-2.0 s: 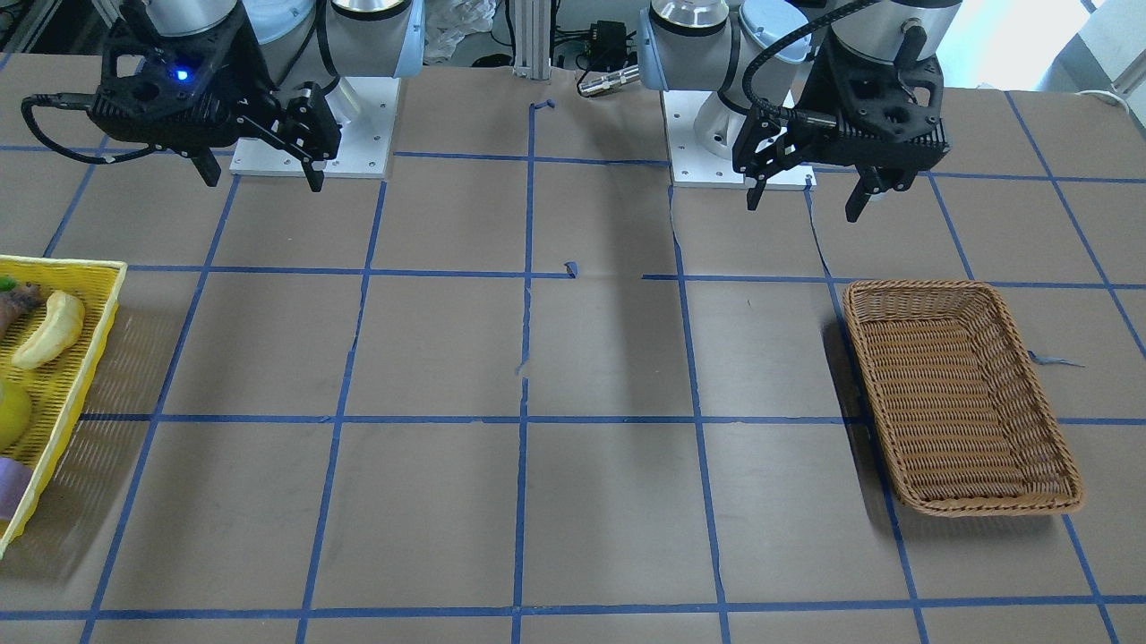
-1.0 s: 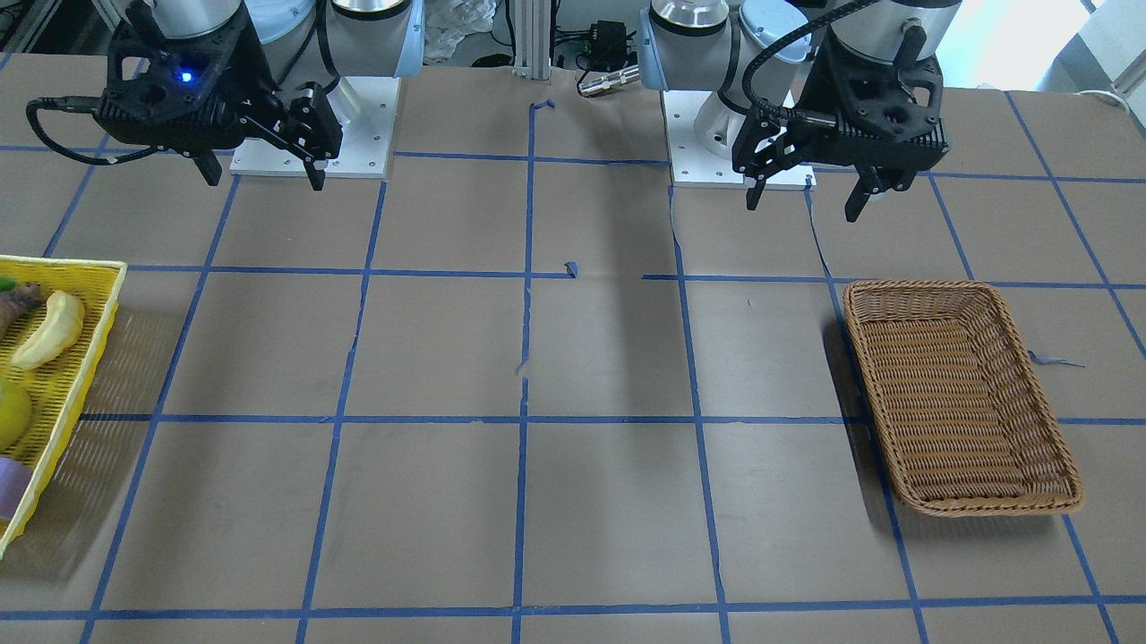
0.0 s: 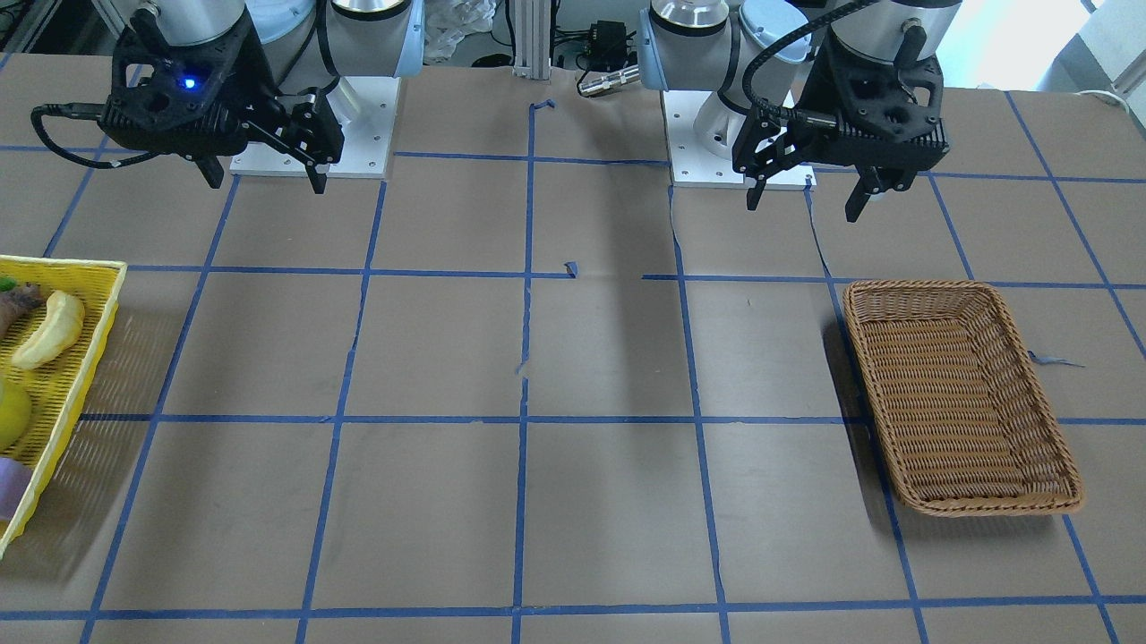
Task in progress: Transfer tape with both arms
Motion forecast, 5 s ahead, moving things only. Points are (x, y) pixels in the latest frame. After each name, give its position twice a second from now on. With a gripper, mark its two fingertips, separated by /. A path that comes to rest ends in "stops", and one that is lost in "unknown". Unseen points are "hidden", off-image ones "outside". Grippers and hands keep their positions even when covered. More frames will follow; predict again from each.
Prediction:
yellow tape roll: (4, 413) (4, 413) (4, 413) (4, 413) (4, 413) hidden hidden hidden hidden hidden (491, 491)
robot's right gripper: (319, 188)/(224, 183) (313, 194)/(219, 190) (149, 267)/(51, 275) (27, 362)/outside (18, 387)/outside (35, 383)/outside (9, 385)/outside (14, 353)/outside (254, 369)/(235, 367) (462, 453)/(444, 451) (555, 489)/(539, 487)

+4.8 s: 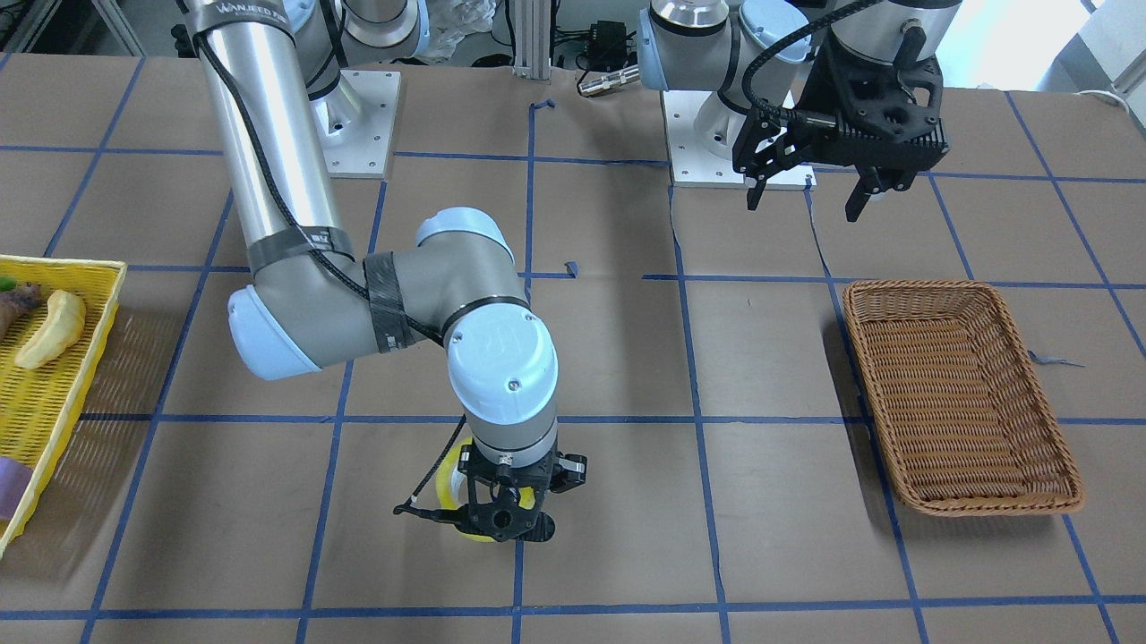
yellow tape roll: (480, 490) (508, 493) (519, 494) (519, 494) (519, 494) (533, 488) (561, 475) (589, 462) (737, 420) (893, 376) (944, 368)
robot's left gripper: (844, 215)/(755, 205) (843, 216)/(753, 206) (820, 246)/(738, 237) (710, 317)/(641, 327) (605, 403)/(547, 428) (570, 445)/(525, 471) (555, 465)/(534, 476) (628, 458)/(612, 461) (813, 403)/(797, 401) (976, 377)/(960, 372) (1003, 387)/(969, 375)
robot's right gripper: (533, 487)/(516, 486) (571, 486)/(540, 483) (540, 450)/(462, 442) (362, 343)/(275, 345) (277, 240)/(186, 248) (298, 242)/(210, 238) (298, 244)/(207, 235) (305, 236)/(213, 227) (316, 223)/(225, 217) (309, 219)/(217, 211) (315, 215)/(223, 208)

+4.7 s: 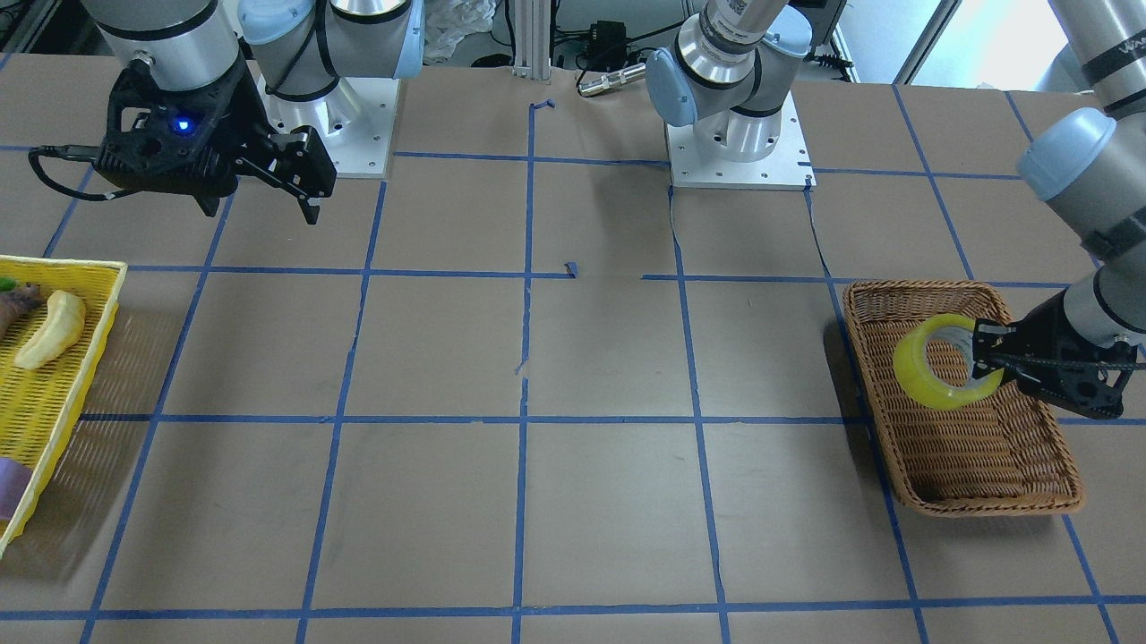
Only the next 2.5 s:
yellow tape roll: (945, 361) (943, 371) (940, 380) stops
robot's left gripper: (991, 379)/(976, 374) (1010, 387)/(957, 367) (960, 354)/(879, 322) (847, 266)/(755, 246) (819, 245)/(728, 238) (802, 248)/(712, 238)

